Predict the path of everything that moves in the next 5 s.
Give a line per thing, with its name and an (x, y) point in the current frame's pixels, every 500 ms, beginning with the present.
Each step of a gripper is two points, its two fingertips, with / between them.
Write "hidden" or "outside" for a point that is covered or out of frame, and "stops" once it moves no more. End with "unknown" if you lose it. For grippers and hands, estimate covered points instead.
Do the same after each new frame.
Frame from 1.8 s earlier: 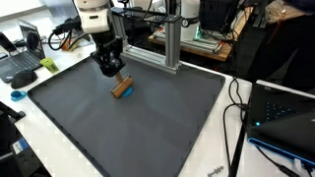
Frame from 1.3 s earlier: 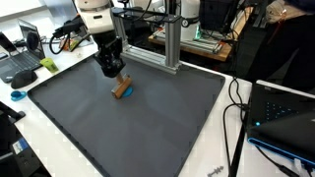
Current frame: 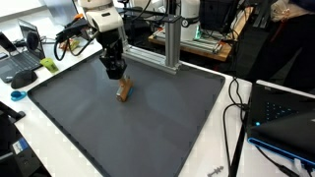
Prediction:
wooden roller with black grip block: (121, 82) (121, 81) (122, 81) (124, 82) (124, 81) (122, 80) (121, 78) (120, 77) (119, 76) stops
gripper: (117, 73)/(121, 66) (117, 73)/(120, 66) (117, 73)/(121, 66) (119, 73)/(122, 67) (119, 73)/(123, 67) (116, 71)/(122, 65) (114, 68)/(121, 63) (112, 66)/(120, 62) stops

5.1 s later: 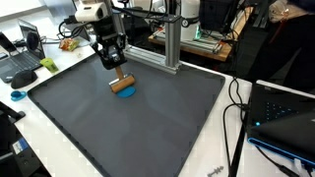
wooden roller with black grip block: (119, 74) (119, 73) (120, 69) (123, 59) (119, 57) (116, 57) (118, 60) (120, 68) (121, 75) (121, 80) (121, 80)
gripper: (111, 64)/(120, 60) (112, 64)/(120, 60) (116, 60)/(124, 56) (118, 43)/(128, 42) (115, 40)/(126, 39) (110, 43)/(121, 43) (108, 42)/(119, 43) (113, 54)/(123, 56) (113, 61)/(122, 63) (114, 66)/(123, 69) (114, 67)/(122, 69)

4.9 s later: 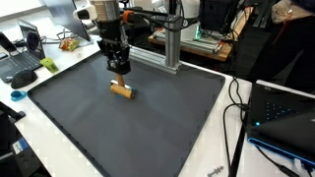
wooden roller with black grip block: (121, 81) (122, 80) (123, 79) (123, 79) (123, 79) (124, 78) (124, 77) (129, 74) (131, 72) (127, 68) (120, 72)
gripper: (114, 67)/(122, 70) (115, 66)/(122, 69) (115, 66)/(123, 68) (115, 66)/(123, 68) (115, 65)/(123, 68) (115, 65)/(123, 68) (116, 65)/(123, 67) (120, 63)/(127, 65) (122, 61)/(129, 63) (120, 55)/(128, 58) (112, 57)/(121, 60)

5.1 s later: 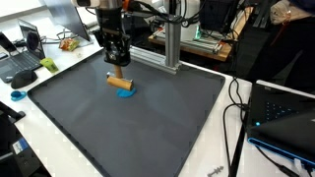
wooden roller with black grip block: (119, 73) (119, 79) (119, 81) (120, 80) (120, 79) (121, 78) (125, 75) (131, 64) (138, 53) (143, 42) (144, 34)
gripper: (112, 58)/(121, 61) (111, 67)/(121, 69) (111, 69)/(120, 71) (112, 67)/(120, 69) (111, 67)/(120, 69) (113, 66)/(121, 68) (116, 64)/(124, 65) (118, 62)/(127, 63) (130, 46)/(139, 48) (137, 23)/(146, 25) (138, 17)/(147, 20)

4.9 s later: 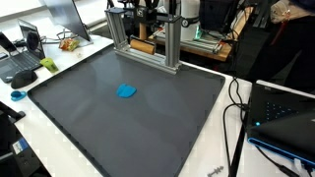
wooden roller with black grip block: (143, 33) (145, 34) (148, 31) (151, 25) (153, 26) (154, 27) stops
gripper: (137, 16)/(147, 19) (139, 18)/(148, 21) (142, 15)/(151, 17) (146, 8)/(155, 9) (147, 12)/(155, 14) (148, 13)/(156, 15) (150, 12)/(158, 14) (150, 11)/(160, 13) (147, 8)/(163, 11) outside outside

